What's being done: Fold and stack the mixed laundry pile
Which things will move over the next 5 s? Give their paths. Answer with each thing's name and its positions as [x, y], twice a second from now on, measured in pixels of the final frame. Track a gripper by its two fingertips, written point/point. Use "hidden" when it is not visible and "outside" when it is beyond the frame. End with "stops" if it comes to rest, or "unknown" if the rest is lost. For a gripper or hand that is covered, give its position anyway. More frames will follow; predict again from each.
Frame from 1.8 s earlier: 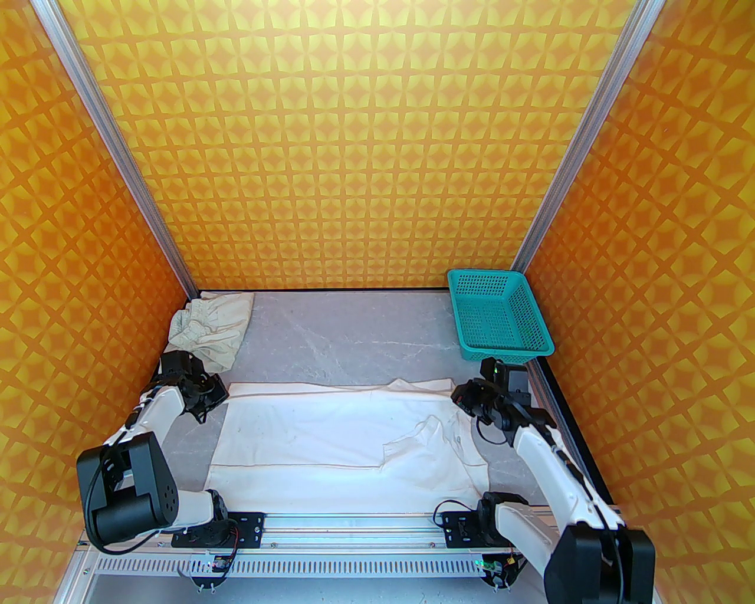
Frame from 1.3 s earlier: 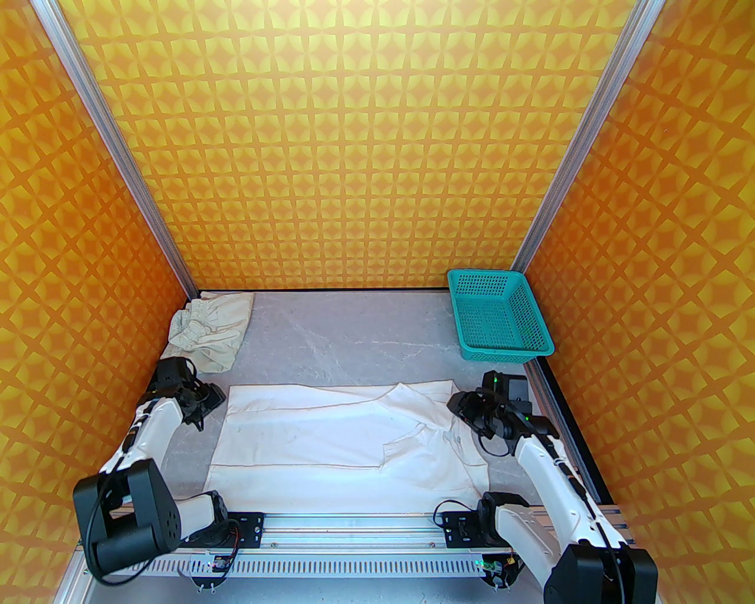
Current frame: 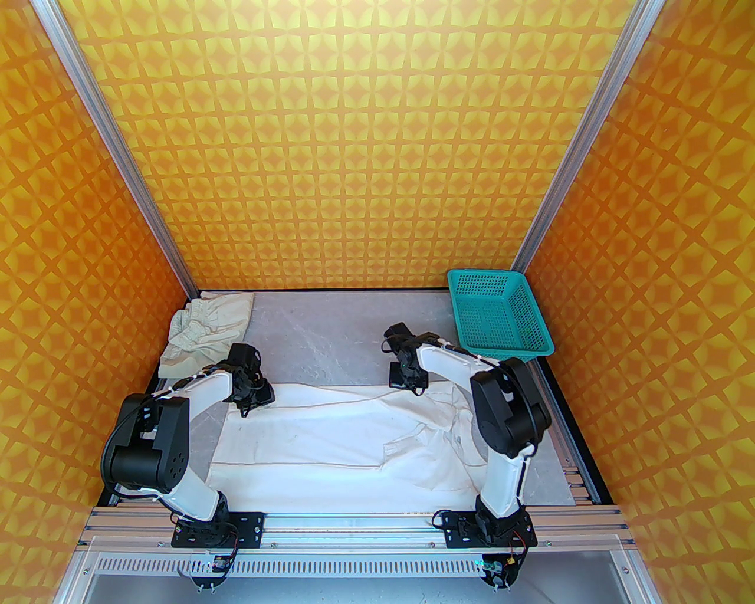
left gripper: [274, 399]/[269, 402] [276, 396]/[270, 401] [276, 396]/[270, 401] [272, 393]/[267, 398] [271, 394]/[267, 399] [271, 396]/[267, 401] [271, 398]/[267, 402] [270, 397]/[265, 402] [262, 396]/[257, 402] [258, 405]/[252, 412] [258, 405]/[252, 412]
right gripper: [390, 386]/[400, 388] [405, 396]/[413, 400] [403, 435]/[410, 440] [415, 401]/[422, 406] [418, 398]/[425, 403] [418, 403]/[425, 409] [419, 411]/[425, 417] [419, 424]/[429, 432] [429, 411]/[449, 432] [443, 409]/[462, 439] [445, 414]/[462, 437]

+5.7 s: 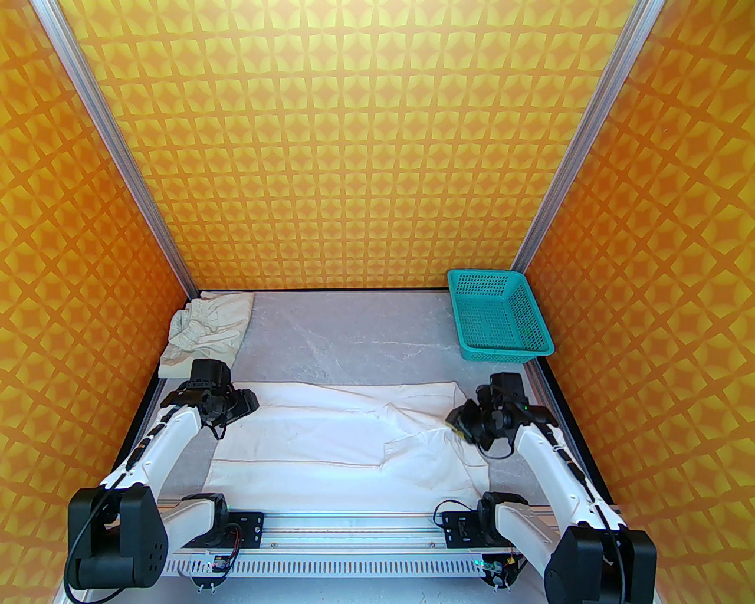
white t-shirt: [346, 446] [346, 446] [346, 446] [346, 446] [346, 446] [347, 440] [347, 412] [340, 396] [341, 396] stops
left gripper: [258, 405]/[252, 412] [251, 404]/[244, 412] [244, 403]/[236, 413] [238, 400]/[230, 410] [245, 392]/[236, 400] [278, 400]/[260, 408] [279, 415]/[264, 425] [285, 419]/[268, 427] [297, 408]/[277, 413] [317, 425]/[298, 429] [337, 442]/[319, 446]
right gripper: [447, 421]/[461, 435] [442, 424]/[457, 438] [437, 427]/[452, 440] [434, 426]/[450, 439] [435, 414]/[450, 426] [408, 402]/[424, 411] [380, 350]/[393, 357] [371, 330]/[384, 336] [381, 336]/[395, 342] [377, 334]/[391, 338] [373, 331]/[387, 335]

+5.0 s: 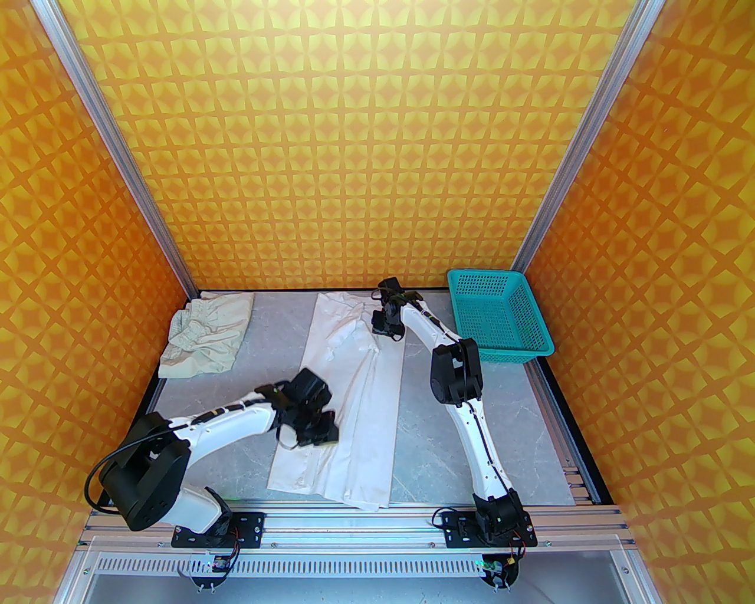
white t-shirt: [347, 396] [347, 396] [348, 392] [350, 384] [352, 382] [352, 382] [352, 382] [352, 382] [352, 382] [352, 382] [352, 368]
left gripper: [337, 442]/[319, 446] [325, 398]/[305, 403] [328, 416]/[309, 419] [336, 416]/[318, 419] [323, 420]/[305, 426] [311, 434]/[295, 441] [306, 448]/[293, 456] [302, 462]/[291, 470] [300, 462]/[294, 468] [302, 452]/[300, 455] [305, 410]/[302, 414]
right gripper: [373, 331]/[387, 335] [380, 344]/[394, 348] [380, 352]/[394, 356] [376, 340]/[390, 343] [388, 365]/[404, 373] [396, 400]/[412, 410] [396, 429]/[411, 438] [397, 458]/[410, 466] [400, 467]/[408, 473] [403, 460]/[406, 464] [400, 415]/[403, 419]

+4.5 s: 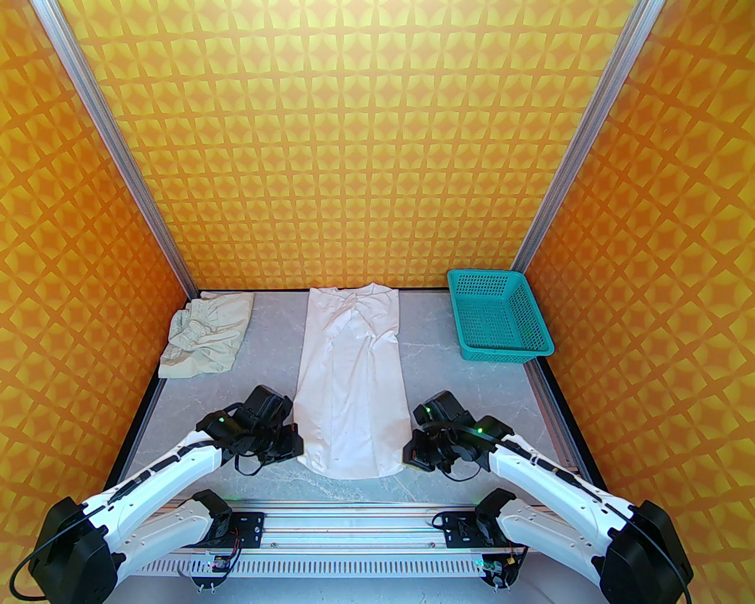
white t-shirt: [352, 382] [352, 368] [352, 354] [352, 343] stops
left gripper: [302, 452]/[300, 455] [305, 410]/[302, 414] [307, 368]/[305, 372] [308, 333]/[305, 337] [303, 325]/[295, 331] [298, 316]/[285, 326] [314, 330]/[302, 339] [321, 334]/[309, 342] [312, 336]/[299, 343] [306, 353]/[289, 363] [304, 381]/[285, 392]
right gripper: [403, 460]/[406, 464] [400, 415]/[403, 419] [397, 370]/[400, 373] [395, 332]/[399, 337] [397, 324]/[407, 334] [400, 315]/[414, 331] [391, 327]/[404, 340] [387, 323]/[398, 333] [397, 331]/[412, 343] [403, 358]/[423, 371] [402, 389]/[419, 400]

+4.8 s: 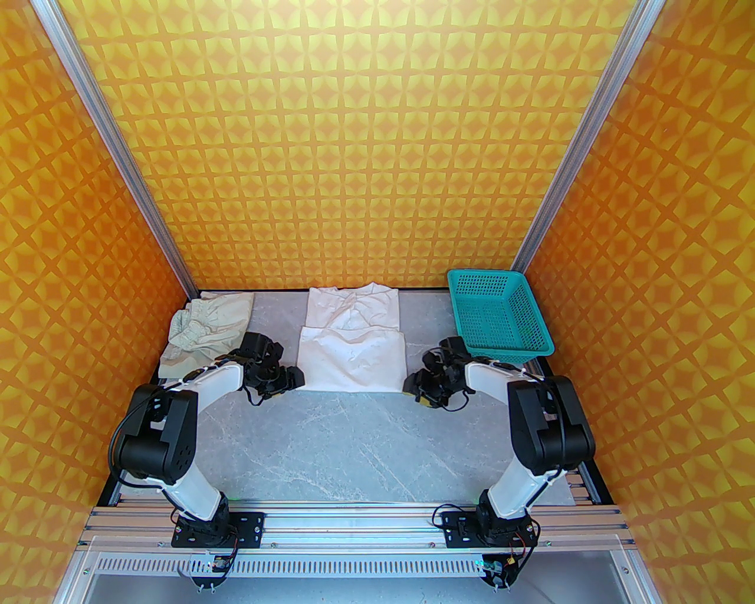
white t-shirt: [353, 340] [353, 340] [353, 340] [353, 344] [355, 363] [354, 373] stops
left gripper: [304, 381]/[283, 393] [304, 381]/[287, 392] [305, 382]/[293, 392] [301, 389]/[296, 394] [294, 413]/[290, 418] [297, 401]/[286, 409] [303, 383]/[286, 392] [308, 371]/[294, 378] [305, 365]/[291, 373] [298, 404]/[281, 414] [301, 428]/[276, 445]
right gripper: [403, 390]/[425, 403] [399, 387]/[412, 395] [400, 385]/[407, 391] [403, 396]/[408, 400] [412, 422]/[417, 426] [411, 411]/[424, 418] [406, 390]/[423, 400] [398, 372]/[411, 379] [399, 367]/[417, 377] [395, 404]/[414, 412] [410, 434]/[434, 451]

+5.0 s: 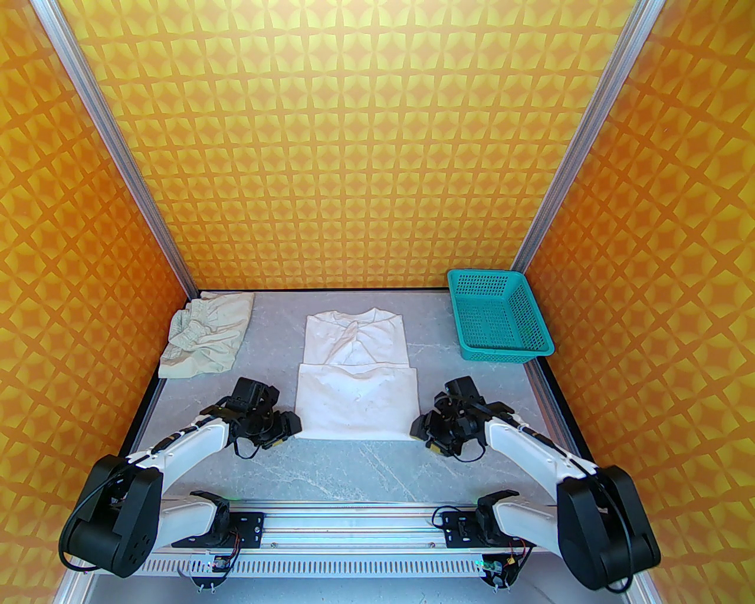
white t-shirt: [356, 375] [356, 375] [356, 375] [356, 371] [355, 361] [355, 349] [354, 341] stops
left gripper: [301, 428]/[276, 445] [303, 427]/[280, 444] [307, 431]/[290, 442] [299, 419]/[296, 423] [298, 385]/[295, 389] [300, 333]/[298, 337] [305, 310]/[302, 313] [311, 311]/[305, 316] [317, 317]/[308, 324] [323, 322]/[310, 331] [319, 312]/[306, 321]
right gripper: [410, 434]/[434, 451] [412, 429]/[428, 442] [414, 432]/[421, 439] [416, 418]/[420, 423] [416, 385]/[420, 389] [412, 337]/[415, 342] [405, 315]/[409, 320] [400, 313]/[406, 319] [396, 313]/[404, 322] [392, 314]/[402, 324] [399, 314]/[412, 326]

